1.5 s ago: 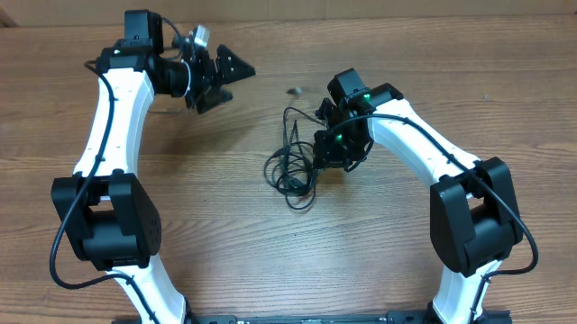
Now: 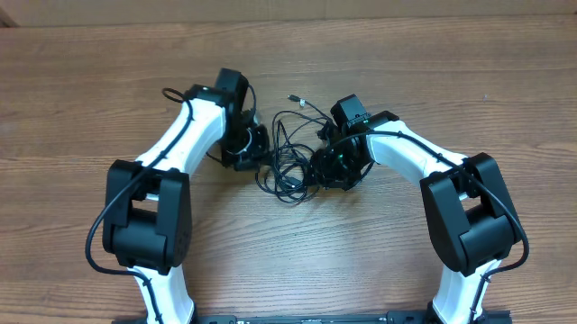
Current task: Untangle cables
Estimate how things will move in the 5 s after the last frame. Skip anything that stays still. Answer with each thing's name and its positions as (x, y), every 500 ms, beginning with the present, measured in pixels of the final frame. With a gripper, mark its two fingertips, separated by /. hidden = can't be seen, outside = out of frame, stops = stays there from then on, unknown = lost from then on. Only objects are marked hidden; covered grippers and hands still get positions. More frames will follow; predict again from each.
robot's left gripper: (261, 168)/(273, 164) (270, 173)/(280, 170) (277, 169)/(284, 167) (274, 171)/(282, 168) (276, 174)/(284, 171) (277, 172)/(284, 169) (282, 168)/(282, 168) (283, 148)/(283, 148) (262, 156)/(262, 156) (239, 179)/(240, 179) (221, 176)/(234, 174)
robot's right gripper: (305, 184)/(322, 186) (312, 172)/(319, 175) (309, 174)/(319, 178) (308, 170)/(319, 173) (306, 168)/(318, 171) (303, 170)/(316, 172) (304, 170)/(316, 172) (305, 174)/(317, 176) stops

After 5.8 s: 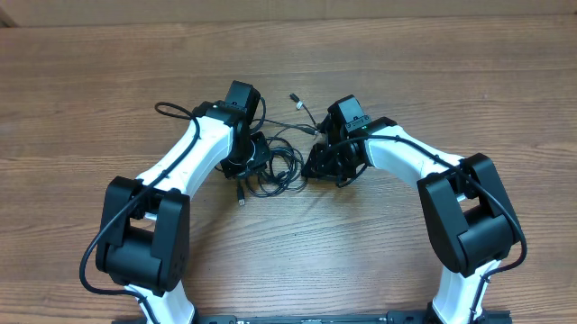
robot's left gripper: (256, 171)/(260, 169) (252, 174)/(257, 171) (257, 176)/(260, 175) (261, 176)/(264, 174) (268, 180)/(272, 177) (255, 183)/(262, 180) (258, 179)/(263, 177) (264, 178)/(264, 178) (272, 174)/(272, 174) (275, 177)/(275, 177) (284, 170)/(284, 170)
robot's right gripper: (305, 175)/(315, 177) (304, 175)/(315, 177) (304, 175)/(315, 177) (298, 174)/(316, 177) (289, 185)/(302, 190) (290, 182)/(290, 183) (288, 178)/(288, 178) (289, 178)/(289, 178) (289, 176)/(289, 177) (302, 178)/(302, 178) (311, 179)/(311, 179)

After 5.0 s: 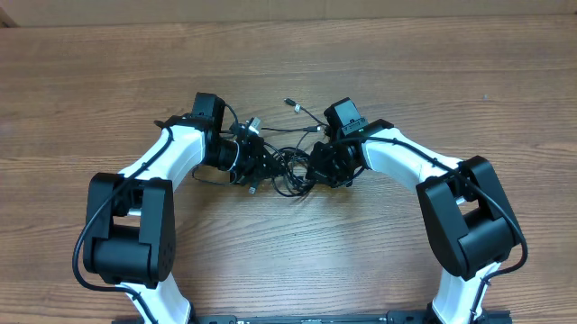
tangled black cables: (289, 163) (294, 159) (292, 162) (288, 167) (290, 170) (295, 174) (298, 173) (300, 171) (298, 168) (296, 164) (296, 163)
robot's left gripper: (284, 170)/(284, 170) (293, 151)/(293, 151) (275, 181)/(275, 181) (237, 193)/(237, 193) (199, 210)/(220, 201) (227, 162)/(249, 154) (267, 194)/(292, 192) (287, 185)/(293, 185) (275, 153)/(275, 153) (268, 180)/(284, 176) (274, 184)/(290, 183)
robot's right gripper: (311, 179)/(311, 179) (314, 174)/(315, 174) (316, 174)/(317, 175) (315, 177)/(316, 177) (317, 180)/(320, 181) (309, 158)/(338, 172) (328, 176)/(357, 185) (327, 176)/(355, 185) (318, 188)/(327, 190) (298, 168)/(298, 168) (295, 163)/(295, 163)

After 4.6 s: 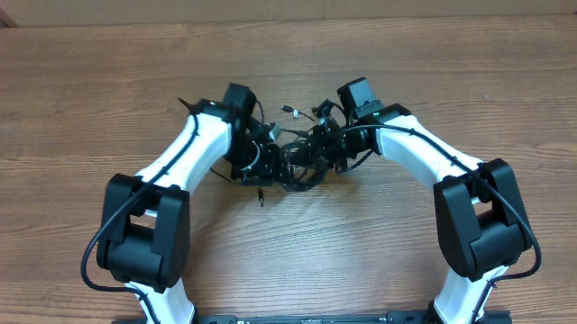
tangled black cables: (296, 164) (296, 163) (298, 162) (300, 163) (303, 164) (307, 165) (310, 167) (306, 155) (295, 114) (288, 129) (289, 161)
robot's left gripper: (272, 184)/(289, 181) (272, 187)/(283, 186) (265, 185)/(265, 185) (238, 185)/(243, 184) (269, 187)/(277, 185) (281, 188)/(292, 186) (286, 191)/(303, 188) (280, 191)/(280, 191) (268, 102)/(268, 102) (264, 125)/(265, 125) (272, 152)/(272, 152)
robot's right gripper: (293, 162)/(293, 162) (296, 161)/(296, 161) (331, 159)/(331, 159) (357, 174)/(357, 174) (357, 172)/(357, 172) (357, 173)/(357, 173) (346, 178)/(346, 178) (338, 181)/(338, 181) (341, 179)/(341, 179) (338, 178)/(358, 191) (335, 179)/(338, 181)

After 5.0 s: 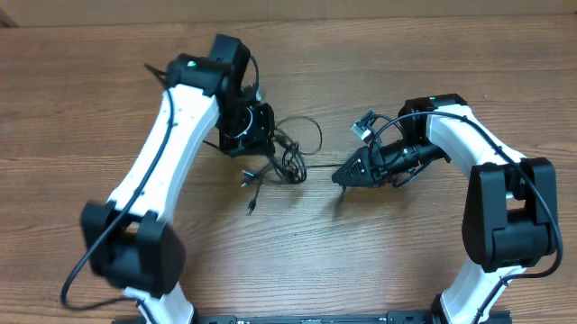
tangled black cables: (289, 161) (299, 167) (306, 170) (307, 170) (307, 170) (307, 170) (305, 168) (298, 166) (297, 170) (299, 171) (305, 169)
robot's left gripper: (272, 152)/(272, 152) (253, 173)/(289, 163) (232, 165)/(268, 159) (267, 152)/(271, 151) (304, 185)/(327, 186) (311, 177)/(320, 178) (310, 176)/(310, 176) (304, 153)/(304, 153) (295, 163)/(295, 163) (293, 169)/(294, 169) (295, 163)/(295, 163)
robot's right gripper: (335, 179)/(338, 181) (333, 173)/(350, 184) (363, 183)/(401, 196) (364, 160)/(381, 166) (354, 168)/(363, 173) (352, 169)/(363, 174) (339, 167)/(354, 175) (311, 165)/(320, 164) (298, 170)/(302, 168) (297, 166)/(303, 165) (309, 168)/(310, 168)

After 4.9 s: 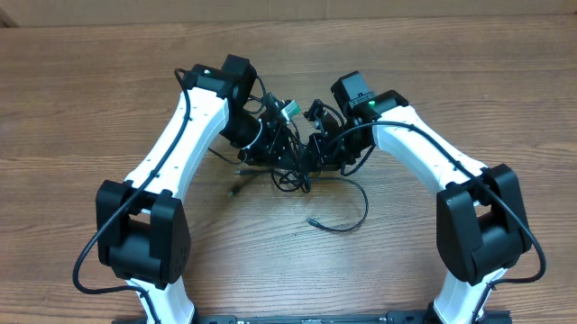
tangled black cables: (300, 171) (325, 160) (337, 159) (345, 159) (343, 162) (343, 162) (332, 158) (303, 154) (274, 143) (274, 147) (289, 175)
robot's left gripper: (297, 166)/(297, 166) (269, 128)/(269, 128) (195, 111)/(207, 110) (188, 135)/(211, 126) (232, 153)/(254, 148) (284, 157)/(306, 155) (315, 159)/(337, 157) (311, 166)/(311, 166) (255, 137)/(255, 137) (267, 130)/(267, 130) (282, 135)/(293, 138)
robot's right gripper: (302, 169)/(303, 169) (332, 160)/(333, 160) (350, 151)/(376, 159) (319, 161)/(345, 170) (320, 158)/(344, 165) (323, 161)/(329, 163) (330, 153)/(330, 153) (337, 156)/(337, 156) (369, 161)/(369, 161) (359, 152)/(376, 156) (344, 142)/(355, 147)

